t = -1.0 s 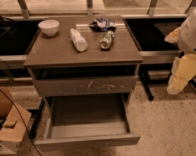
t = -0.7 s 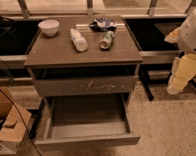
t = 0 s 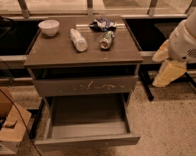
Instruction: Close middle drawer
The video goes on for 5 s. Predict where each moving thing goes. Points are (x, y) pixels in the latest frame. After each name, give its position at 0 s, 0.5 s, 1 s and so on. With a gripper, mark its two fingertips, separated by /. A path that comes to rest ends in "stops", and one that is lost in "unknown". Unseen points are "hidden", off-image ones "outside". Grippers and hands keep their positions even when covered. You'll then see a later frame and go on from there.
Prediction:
robot gripper: (153, 59)/(154, 84) (141, 82)/(141, 90) (134, 92)/(134, 99) (132, 97)/(132, 104) (129, 112)/(130, 117) (127, 125)/(128, 129) (125, 130)/(126, 134) (122, 135)/(123, 139) (115, 144)/(116, 148) (113, 148)/(114, 151) (112, 147)/(113, 151)

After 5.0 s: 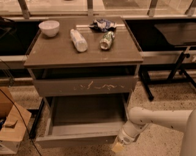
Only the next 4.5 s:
gray wooden drawer: (88, 120) (88, 118) (88, 114) (88, 110) (88, 109) (88, 107) (88, 105) (88, 102) (88, 100) (88, 99)
robot gripper: (112, 147)/(113, 151) (111, 145)/(113, 148) (110, 136)/(111, 139) (109, 129)/(110, 132) (107, 127)/(109, 129) (105, 123)/(107, 126) (104, 119)/(105, 122) (103, 116)/(104, 119) (102, 112)/(104, 115) (101, 111)/(102, 114)

